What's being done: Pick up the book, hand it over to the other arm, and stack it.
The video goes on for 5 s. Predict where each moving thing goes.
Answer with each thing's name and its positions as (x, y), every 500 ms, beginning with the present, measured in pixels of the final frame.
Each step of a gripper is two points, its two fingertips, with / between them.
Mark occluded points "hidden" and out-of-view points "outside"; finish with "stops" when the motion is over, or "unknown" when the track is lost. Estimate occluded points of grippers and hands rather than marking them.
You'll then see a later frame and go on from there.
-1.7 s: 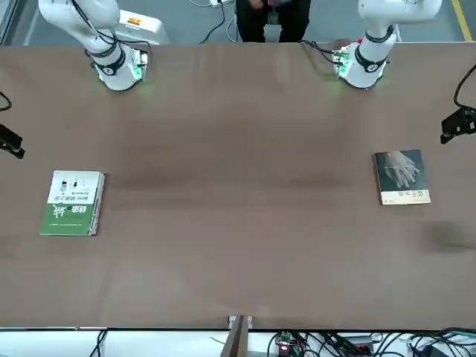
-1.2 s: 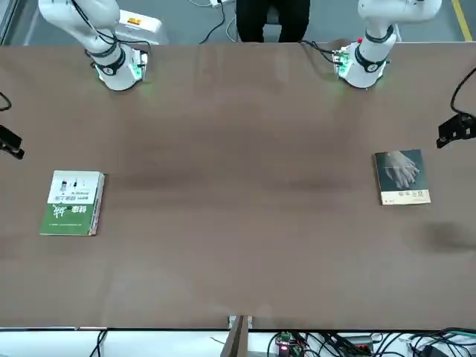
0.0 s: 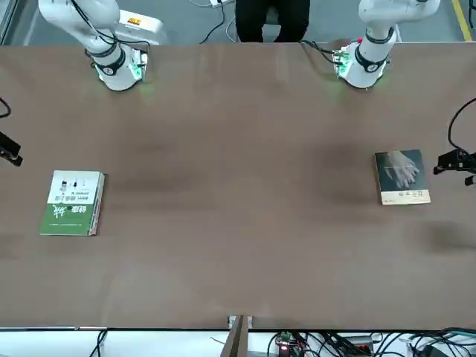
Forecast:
right gripper: (434, 172)/(466, 183) (439, 167)/(466, 177) (439, 166)/(462, 177) (438, 170)/(458, 182) (433, 171)/(451, 183) (428, 171)/(443, 181) (425, 171)/(438, 181) (424, 171)/(436, 181) (422, 172)/(434, 181) stops

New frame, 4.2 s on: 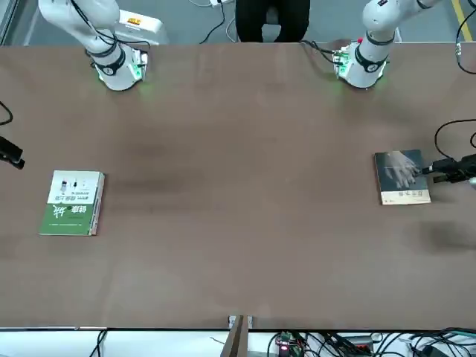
right gripper: (422, 172)/(434, 181) (420, 173)/(432, 182) (419, 174)/(431, 184) (417, 175)/(430, 185) (416, 176)/(428, 186) (415, 178)/(427, 187) (415, 178)/(426, 187) (414, 179)/(426, 187) (412, 180)/(423, 187) (411, 180)/(420, 187) (410, 181)/(416, 186)

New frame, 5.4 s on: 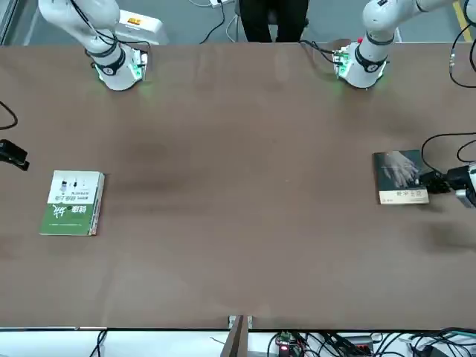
dark book with hands on cover: (400, 177) (399, 177) (399, 178) (399, 178) (401, 182) (401, 183) (398, 180) (386, 176) (362, 174) (341, 170) (318, 167)
right gripper: (409, 181)/(413, 185) (410, 183)/(412, 186) (410, 184)/(412, 187) (411, 185)/(413, 187) (414, 188)/(415, 190) (414, 190)/(415, 192) (411, 188)/(413, 191) (399, 186)/(401, 188) (378, 185)/(380, 187) (357, 178)/(359, 181) (334, 174)/(335, 176)

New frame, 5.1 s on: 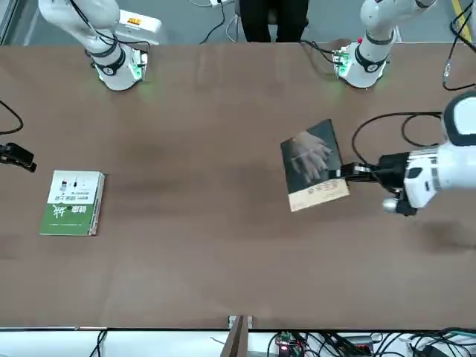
dark book with hands on cover: (313, 166) (297, 163) (273, 161) (245, 161) (227, 161) (211, 158) (201, 159) (196, 164) (194, 164) stops
left gripper: (36, 165)/(33, 171) (36, 165)/(33, 171) (36, 165)/(34, 171) (39, 163)/(36, 170) (43, 162)/(41, 168) (54, 156)/(52, 162) (55, 152)/(53, 157) (44, 153)/(38, 158) (60, 168)/(51, 172) (76, 183)/(64, 185) (88, 173)/(80, 176)
right gripper: (329, 173)/(330, 176) (312, 171)/(313, 173) (287, 170)/(288, 172) (259, 169)/(260, 171) (242, 169)/(243, 171) (227, 169)/(228, 171) (218, 170)/(220, 172) (214, 174)/(216, 176) (211, 174)/(213, 177) stops

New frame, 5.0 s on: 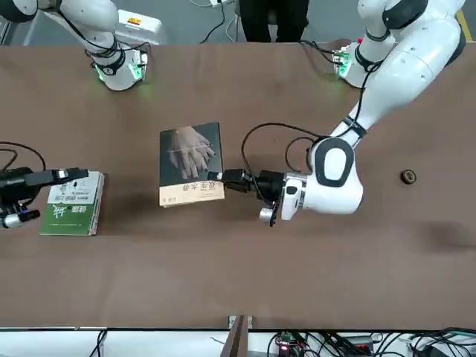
dark book with hands on cover: (191, 165) (184, 158) (181, 155) stops
left gripper: (88, 173)/(80, 176) (92, 165)/(98, 174) (93, 169)/(102, 177) (95, 174)/(108, 178) (104, 175)/(117, 178) (112, 175)/(126, 178) (117, 171)/(130, 175) (125, 161)/(137, 166) (130, 155)/(141, 161) (138, 155)/(149, 161) (145, 155)/(155, 161)
right gripper: (207, 175)/(209, 177) (201, 169)/(202, 171) (197, 167)/(199, 169) stops

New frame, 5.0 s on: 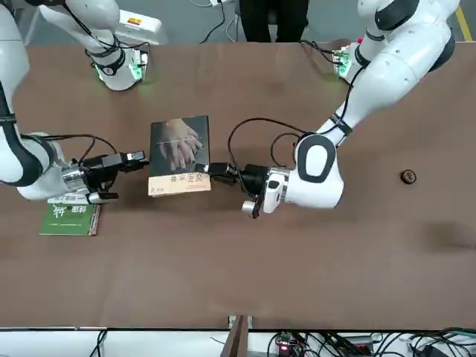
dark book with hands on cover: (179, 156) (179, 156) (179, 157) (179, 157) (178, 157) (170, 158) (152, 161) (125, 160) (99, 163) (75, 167) (63, 171)
left gripper: (145, 155)/(155, 161) (153, 152)/(161, 159) (162, 150)/(167, 157) (169, 149)/(172, 154) (169, 148)/(169, 152) (160, 150)/(160, 153) (142, 152)/(142, 156) (115, 150)/(115, 154) (89, 153)/(89, 157) (67, 158)/(67, 161) (55, 162)/(55, 165)
right gripper: (194, 167)/(196, 170) (194, 168)/(196, 170) (194, 168)/(196, 170) (194, 168)/(196, 170) (194, 168)/(197, 171) (194, 168)/(200, 174) (197, 169)/(204, 179) (202, 176)/(213, 189) (209, 180)/(225, 195) (217, 183)/(237, 200) (222, 185)/(243, 204)

